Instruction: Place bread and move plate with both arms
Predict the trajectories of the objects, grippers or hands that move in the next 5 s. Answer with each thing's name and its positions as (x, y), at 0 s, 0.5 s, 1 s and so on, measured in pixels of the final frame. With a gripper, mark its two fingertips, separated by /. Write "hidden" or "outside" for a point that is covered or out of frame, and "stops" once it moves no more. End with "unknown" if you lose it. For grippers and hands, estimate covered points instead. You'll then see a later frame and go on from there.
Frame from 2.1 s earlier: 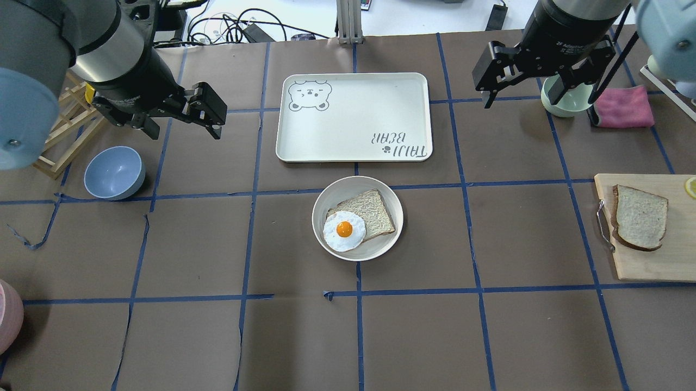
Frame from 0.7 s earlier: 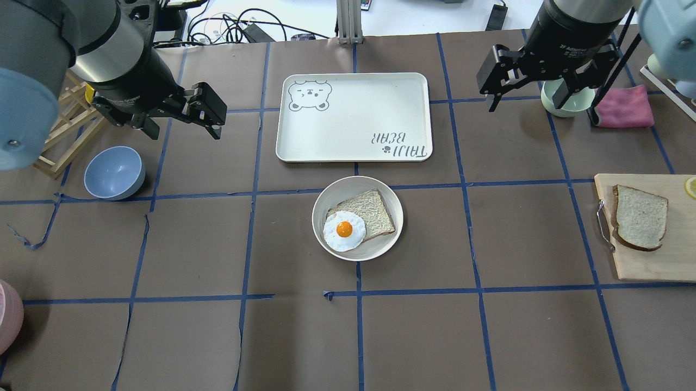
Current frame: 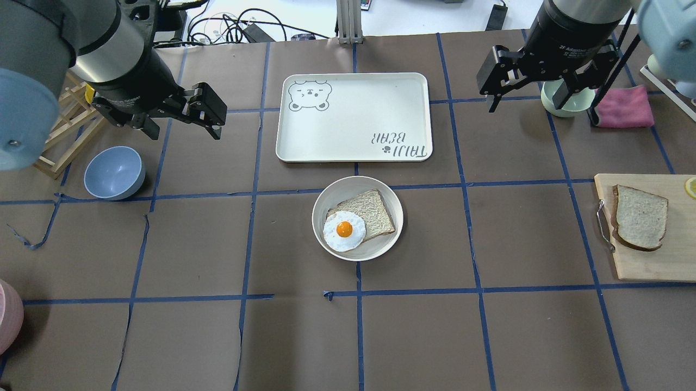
robot's right gripper: (492, 107)/(553, 104) (492, 107)/(554, 105) (493, 108)/(554, 105) (533, 104)/(595, 103) (619, 143)/(675, 146) (622, 196)/(672, 201) (602, 212)/(647, 217) (601, 214)/(642, 219) (602, 220)/(635, 224) (616, 226)/(628, 227) (623, 226)/(624, 226)

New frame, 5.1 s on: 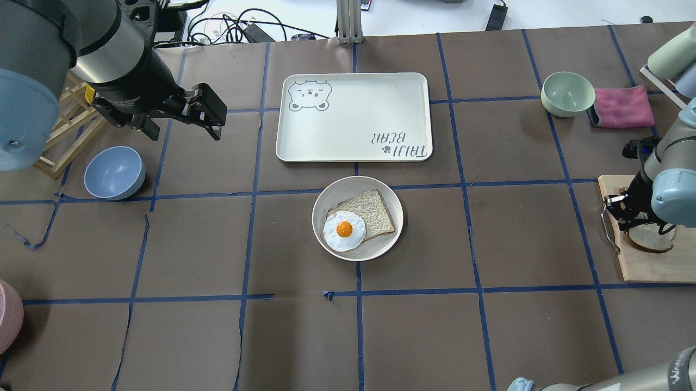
bread slice with dark crust: (650, 222) (653, 220) (652, 221) (649, 222) (649, 222) (649, 222) (649, 222) (652, 223) (655, 222) (656, 210) (603, 185)
robot's right gripper: (623, 226)/(624, 226) (626, 222)/(628, 222) (627, 220)/(628, 220) (624, 220)/(625, 221) (616, 218)/(633, 219) (615, 217)/(631, 218) (617, 221)/(630, 221) (624, 224)/(633, 224) (631, 222)/(633, 222) (644, 203)/(646, 203) (589, 163)/(591, 163)

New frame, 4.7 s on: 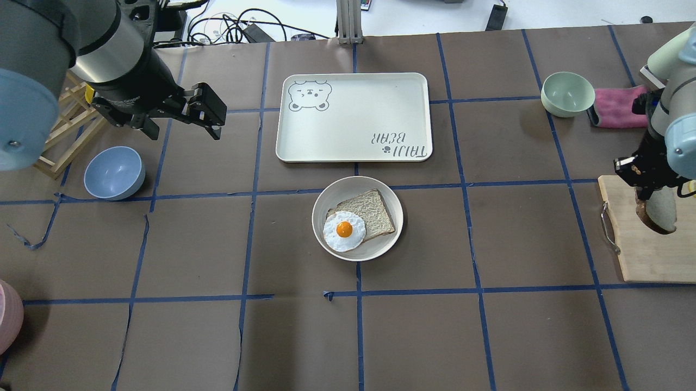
bread slice with dark crust: (657, 205) (571, 173) (446, 184) (381, 212) (370, 214) (366, 215) (363, 218) stops
robot's left gripper: (159, 135)/(216, 134) (159, 135)/(216, 134) (159, 135)/(216, 135) (159, 135)/(216, 134) (159, 136)/(216, 135) (159, 136)/(216, 136) (158, 137)/(215, 136) (157, 138)/(214, 137) (156, 142)/(213, 141) (181, 167)/(234, 161) (255, 202)/(298, 190)
robot's right gripper: (639, 190)/(641, 190) (534, 155)/(536, 155) (394, 183)/(396, 183) (355, 207)/(357, 207) (349, 206)/(350, 206) (347, 212)/(348, 212) (350, 219)/(351, 219) (335, 220)/(357, 217) (368, 159)/(413, 154) (442, 101)/(494, 96) (465, 96)/(524, 89)

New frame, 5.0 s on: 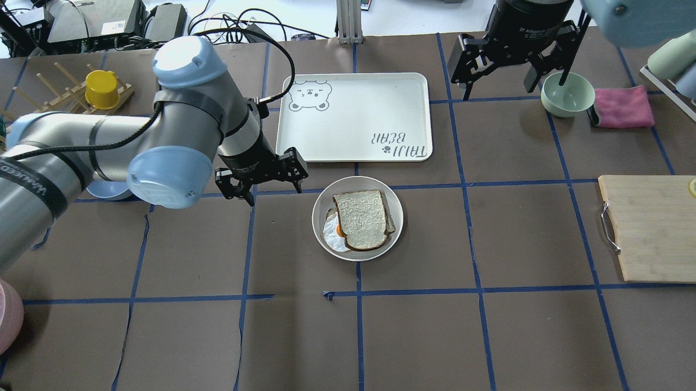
bread slice with dark crust: (361, 219) (361, 219) (361, 219) (354, 219) (353, 218) (357, 216) (358, 181) (358, 142) (359, 115) stops
round white plate: (358, 218) (358, 218) (358, 218) (355, 222) (354, 222) (355, 218) (356, 182) (356, 142) (356, 114) stops
fried egg: (344, 230) (344, 230) (344, 230) (337, 232) (334, 230) (335, 224) (336, 190) (337, 151) (339, 124) stops
pale bread slice: (363, 217) (363, 217) (363, 217) (360, 220) (359, 220) (360, 218) (360, 182) (361, 143) (361, 115) stops
robot's left gripper: (252, 201)/(295, 188) (287, 222)/(326, 214) (293, 236)/(325, 230) (301, 237)/(319, 234) (309, 233)/(311, 233) (310, 222)/(312, 222) (305, 188)/(307, 187) (310, 148)/(311, 147) (317, 124)/(318, 123) (318, 123)/(319, 122) (297, 112)/(320, 100)

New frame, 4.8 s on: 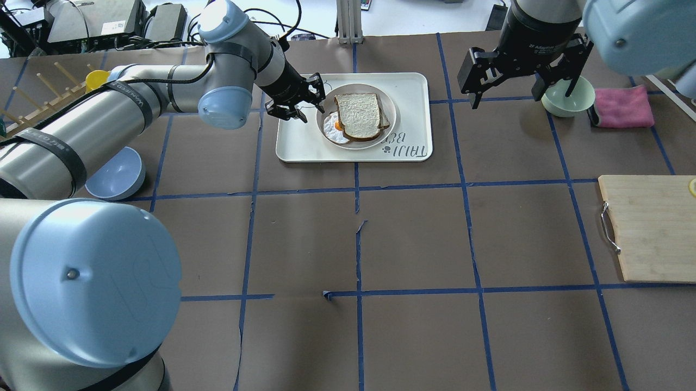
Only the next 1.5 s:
robot's left gripper: (307, 117)/(320, 109) (275, 108)/(313, 89) (216, 129)/(269, 117) (183, 149)/(242, 145)

